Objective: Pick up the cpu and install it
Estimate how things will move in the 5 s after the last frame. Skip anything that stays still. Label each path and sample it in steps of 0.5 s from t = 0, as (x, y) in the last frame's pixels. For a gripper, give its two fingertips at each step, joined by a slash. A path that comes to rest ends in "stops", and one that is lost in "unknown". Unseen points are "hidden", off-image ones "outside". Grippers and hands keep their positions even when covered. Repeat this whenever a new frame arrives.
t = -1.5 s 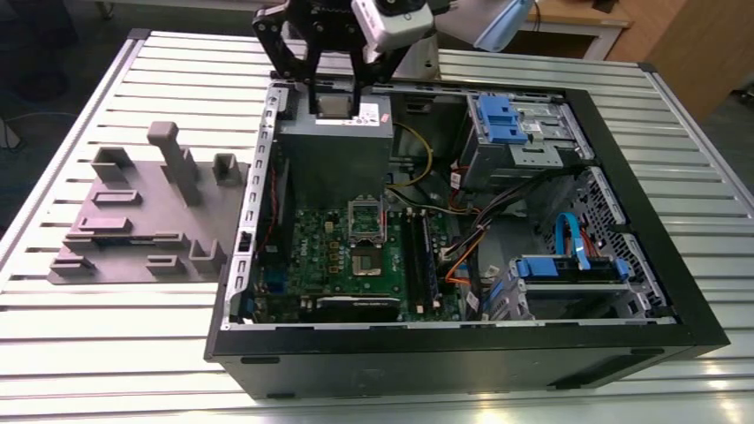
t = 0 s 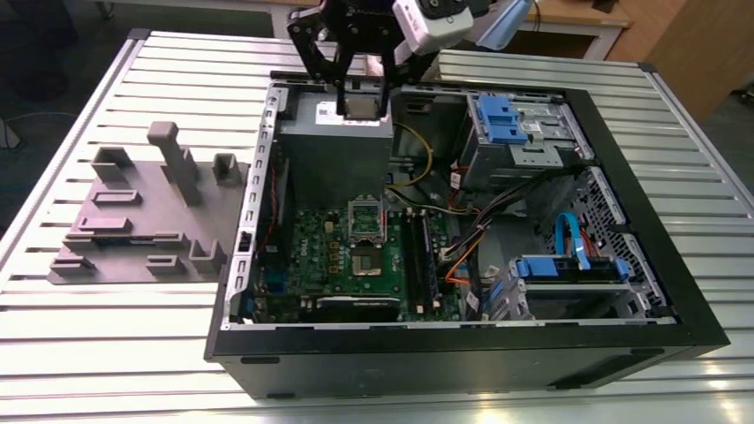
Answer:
square silver CPU chip: (362, 107) (371, 108) (381, 108) (389, 108) (392, 108) (393, 108) (395, 108) (395, 108) (395, 111) (395, 116) (395, 120)
gripper: (381, 115)/(346, 114) (391, 115)/(356, 114) (401, 115)/(366, 114) (409, 115)/(374, 115) (411, 115)/(376, 114) (413, 116)/(378, 114) (413, 116)/(378, 114) (413, 116)/(378, 114) (413, 117)/(378, 116) (414, 124)/(378, 123) (413, 128)/(379, 126)

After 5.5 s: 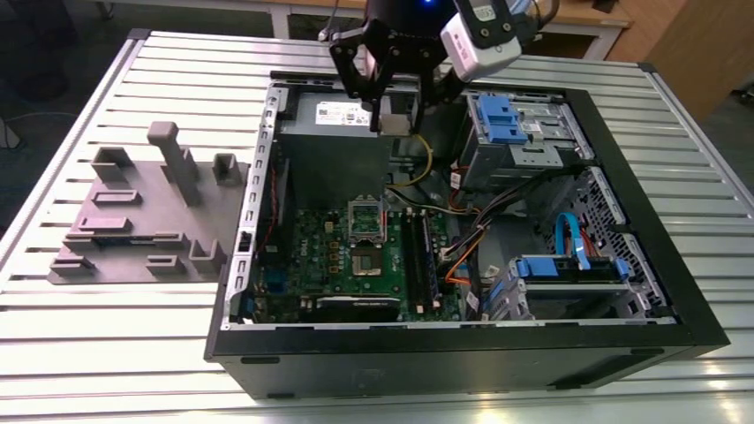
square silver CPU chip: (395, 125) (394, 127) (393, 130) (393, 135) (392, 139) (391, 142) (391, 145) (390, 150) (389, 154) (388, 158) (387, 163)
gripper: (413, 132)/(378, 130) (413, 134)/(378, 133) (413, 137)/(378, 136) (412, 141)/(377, 140) (411, 147)/(376, 146) (411, 150)/(376, 149) (411, 153)/(375, 152) (410, 157)/(375, 156) (409, 161)/(373, 160) (408, 166)/(373, 166) (406, 171)/(372, 170)

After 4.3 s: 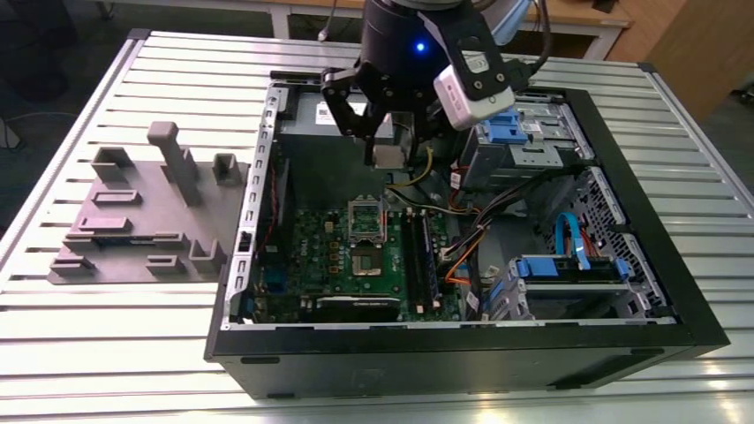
square silver CPU chip: (389, 157) (388, 161) (387, 165) (386, 169) (385, 174) (384, 180) (383, 185) (381, 190) stops
gripper: (408, 164)/(373, 164) (407, 169)/(372, 169) (405, 172)/(371, 172) (405, 175)/(371, 175) (404, 181)/(371, 181) (403, 186)/(370, 186) (402, 193)/(370, 192) (400, 198)/(368, 198) stops

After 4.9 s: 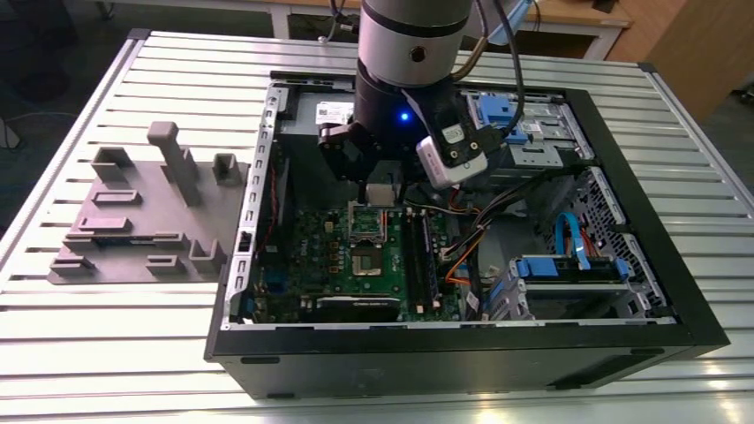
square silver CPU chip: (379, 194) (379, 197) (378, 200) (378, 202) (377, 205) (377, 210) (376, 218) (376, 225) (376, 233) (375, 238) (375, 243)
gripper: (400, 201)/(367, 201) (399, 201)/(367, 201) (399, 206)/(367, 206) (398, 209)/(367, 209) (397, 211)/(366, 211) (396, 217)/(366, 218) (396, 225)/(365, 225) (395, 231)/(365, 231) (395, 238)/(365, 238) (394, 244)/(365, 245) (393, 248)/(364, 249)

